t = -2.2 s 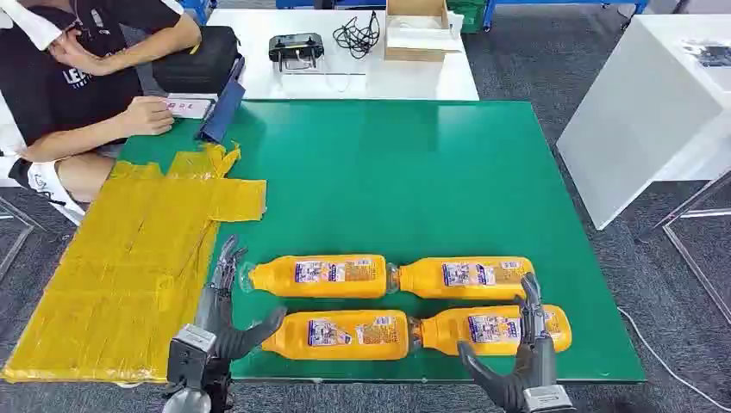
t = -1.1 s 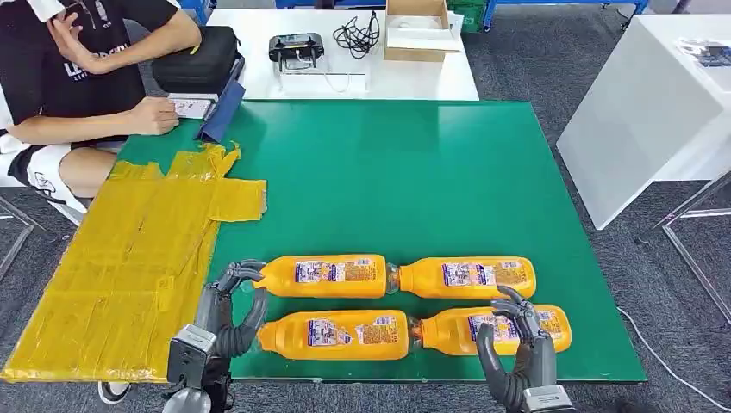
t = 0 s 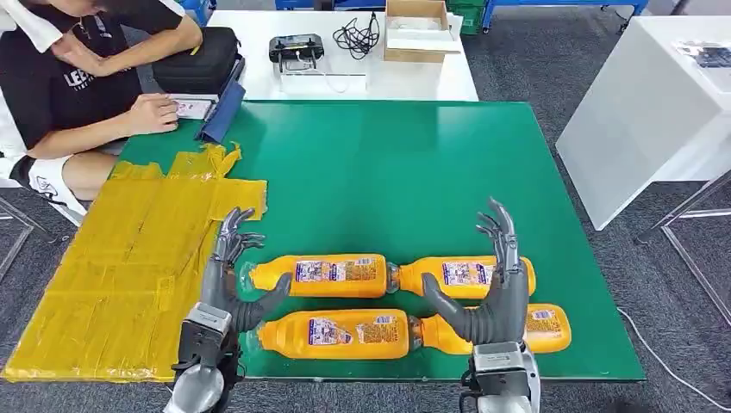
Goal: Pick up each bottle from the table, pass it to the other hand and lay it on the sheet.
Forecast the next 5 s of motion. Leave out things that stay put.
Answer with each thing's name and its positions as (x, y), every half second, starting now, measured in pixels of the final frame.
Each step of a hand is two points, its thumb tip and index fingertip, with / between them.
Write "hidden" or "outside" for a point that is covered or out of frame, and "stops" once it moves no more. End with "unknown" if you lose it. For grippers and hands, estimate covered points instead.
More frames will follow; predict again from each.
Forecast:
left robot hand: (288, 276)/(263, 240) (295, 260)/(254, 194) (307, 249)/(268, 181) (313, 247)/(277, 181) (323, 247)/(289, 180) (297, 225)/(251, 165) (265, 205)/(208, 153) (254, 200)/(195, 152) (263, 204)/(206, 153) (268, 206)/(213, 155) (271, 208)/(216, 156)
right robot hand: (426, 275)/(479, 226) (389, 245)/(416, 170) (359, 264)/(359, 195) (343, 278)/(337, 207) (340, 288)/(333, 221) (344, 292)/(340, 229) (350, 294)/(349, 236) (355, 295)/(356, 235) (356, 292)/(356, 233) (356, 291)/(354, 240) (356, 291)/(353, 244)
human hand on the left: (168, 96)/(177, 103) (170, 100)/(185, 108) (169, 99)/(185, 110) (167, 95)/(180, 101) (164, 96)/(175, 103) (163, 92)/(183, 101) (164, 89)/(192, 101) (167, 95)/(190, 105) (165, 101)/(181, 109) (164, 99)/(180, 110) (161, 97)/(174, 107)

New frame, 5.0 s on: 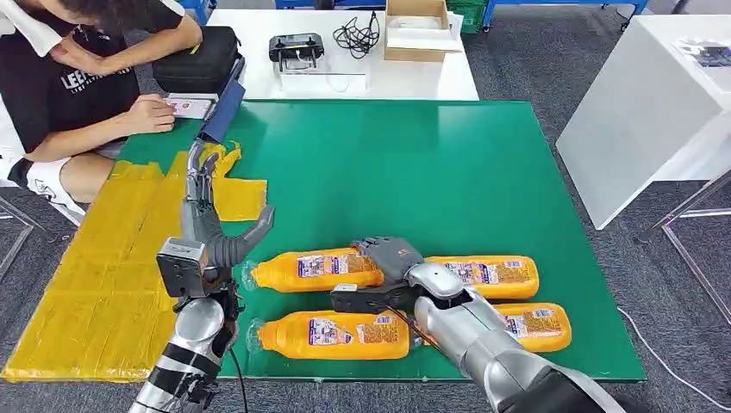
orange detergent bottle: (319, 269) (319, 269) (319, 270) (317, 272) (316, 274) (326, 242) (345, 188) (382, 160) (290, 216) (278, 220) (265, 217)
left robot hand: (271, 208)/(216, 156) (272, 209)/(218, 157) (273, 210)/(221, 157) (276, 212)/(224, 159) (277, 216)/(225, 164) (274, 223)/(222, 171) (270, 233)/(217, 179) (305, 253)/(268, 189) (335, 253)/(308, 177) (327, 250)/(306, 186) (321, 241)/(302, 194)
right robot hand: (356, 291)/(353, 244) (354, 297)/(351, 240) (352, 297)/(347, 241) (352, 298)/(345, 245) (357, 299)/(344, 248) (367, 275)/(362, 225) (379, 235)/(392, 183) (380, 225)/(417, 177) (333, 270)/(348, 205) (321, 276)/(336, 211) (318, 314)/(333, 234)

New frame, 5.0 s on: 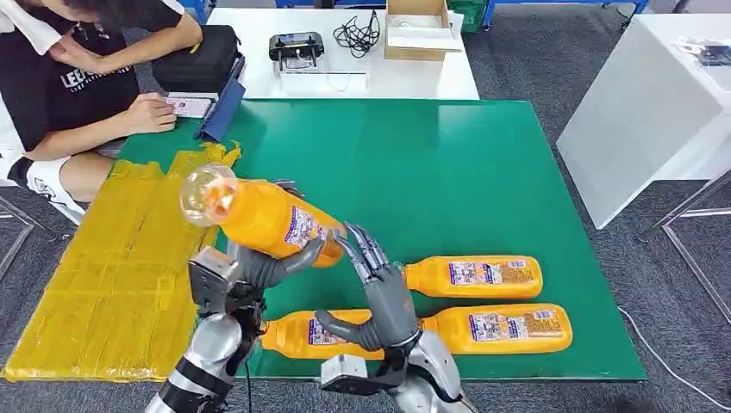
orange detergent bottle: (265, 217) (254, 194) (207, 209) (204, 222) (202, 235) (201, 240) (200, 217) (197, 162) (208, 117) (258, 110) (258, 108)
orange detergent bottle: (332, 335) (332, 335) (332, 335) (333, 334) (333, 333) (333, 333) (334, 332) (335, 330) (336, 324) (338, 304) (345, 284)
left robot hand: (321, 241)/(302, 194) (263, 219)/(254, 163) (223, 226)/(217, 181) (234, 234)/(227, 189) (245, 241)/(236, 196) (255, 236)/(227, 180) (260, 230)/(214, 164) (260, 234)/(211, 168) (262, 238)/(212, 171) (276, 240)/(226, 172) (286, 251)/(249, 185)
right robot hand: (318, 314)/(333, 234) (379, 330)/(427, 244) (384, 348)/(413, 265) (389, 345)/(407, 265) (394, 341)/(400, 266) (377, 341)/(375, 268) (357, 344)/(350, 274) (356, 351)/(345, 282) (357, 351)/(343, 288) (364, 332)/(354, 280) (368, 323)/(374, 267)
human hand on the left: (160, 95)/(175, 106) (162, 97)/(179, 106) (164, 98)/(182, 108) (164, 98)/(182, 107) (164, 98)/(182, 106) (161, 100)/(177, 108) (162, 107)/(181, 120) (174, 122)/(202, 142) (196, 132)/(232, 155) (229, 120)/(260, 132) (160, 101)/(171, 107)

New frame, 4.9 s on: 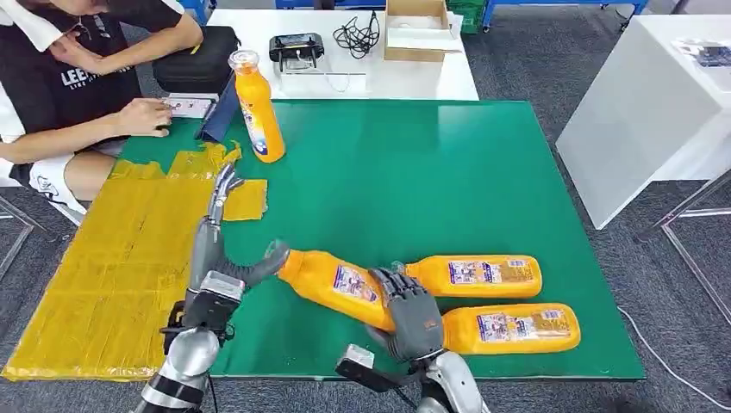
orange detergent bottle: (344, 287) (351, 269) (357, 250) (319, 260) (301, 261) (292, 235) (241, 204) (198, 230) (202, 224) stops
left robot hand: (283, 245)/(242, 180) (298, 272)/(274, 204) (313, 298)/(307, 227) (327, 304)/(338, 224) (326, 299)/(332, 233) (324, 262)/(306, 210) (254, 226)/(258, 180) (226, 243)/(219, 205) (238, 244)/(236, 203) (258, 226)/(223, 168) (251, 206)/(183, 148)
right robot hand: (367, 325)/(371, 270) (371, 312)/(387, 256) (375, 299)/(403, 241) (349, 307)/(367, 242) (329, 309)/(345, 245) (333, 316)/(368, 242) (402, 289)/(465, 226) (447, 278)/(519, 222) (454, 277)/(518, 222) (466, 281)/(485, 218) (488, 272)/(489, 205)

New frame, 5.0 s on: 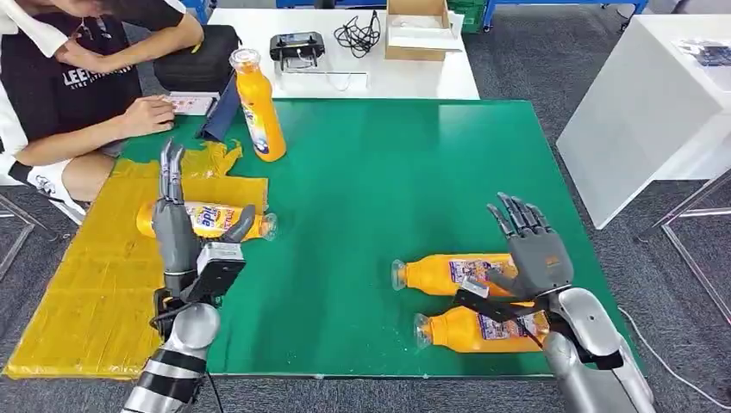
orange detergent bottle: (203, 221) (203, 221) (203, 221) (200, 121) (227, 123) stops
orange detergent bottle: (469, 276) (469, 276) (482, 267) (481, 257) (475, 240) (520, 210) (449, 220) (378, 230) (353, 233) (348, 236) (329, 245)
left robot hand: (251, 206)/(183, 148) (259, 211)/(183, 152) (256, 209)/(178, 151) (260, 208)/(185, 148) (268, 210)/(199, 148) (321, 258)/(288, 192) (332, 264)/(305, 194) (343, 269)/(322, 195) (345, 278)/(323, 205) (345, 283)/(331, 204) (347, 285)/(340, 205)
right robot hand: (488, 272)/(489, 205) (471, 285)/(463, 225) (471, 290)/(472, 230) (475, 282)/(477, 233) (476, 268)/(481, 217) (489, 236)/(560, 203) (431, 253)/(485, 207) (374, 269)/(410, 211) (352, 273)/(383, 214) (348, 275)/(377, 220) (341, 289)/(357, 228)
human hand on the left: (162, 97)/(174, 105) (163, 96)/(176, 104) (162, 192)/(167, 228) (200, 133)/(236, 153) (217, 140)/(244, 162) (180, 110)/(188, 92) (173, 104)/(184, 98) (165, 98)/(180, 104) (162, 97)/(179, 107) (159, 93)/(170, 101) (159, 92)/(171, 99)

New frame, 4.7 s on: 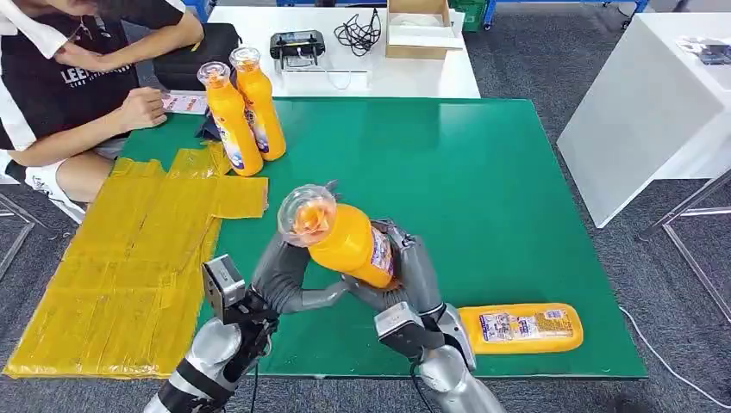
orange detergent bottle: (343, 238) (320, 249) (314, 238) (308, 228) (268, 232) (227, 235) (203, 238) stops
orange detergent bottle: (503, 329) (503, 329) (503, 329) (503, 329) (503, 328) (503, 328) (503, 326) (503, 315) (489, 286) (434, 267) (379, 249)
left robot hand: (347, 284)/(338, 200) (347, 286)/(342, 209) (336, 270)/(328, 202) (324, 253)/(314, 195) (295, 249)/(287, 199) (266, 244)/(260, 204) (252, 243)/(250, 206) (261, 248)/(265, 205) (270, 256)/(275, 209) (297, 272)/(292, 216) (324, 288)/(309, 224)
right robot hand: (345, 278)/(372, 224) (338, 296)/(347, 232) (348, 289)/(371, 217) (359, 282)/(395, 202) (402, 310)/(425, 233) (445, 339)/(455, 264) (481, 353)/(484, 282) (503, 343)/(508, 278) (494, 321)/(501, 266) (441, 304)/(454, 250) (388, 288)/(407, 233)
human hand on the left: (157, 90)/(164, 96) (160, 92)/(175, 100) (161, 94)/(175, 102) (162, 96)/(176, 103) (162, 96)/(176, 104) (162, 97)/(176, 105) (161, 97)/(175, 106) (160, 97)/(173, 106) stops

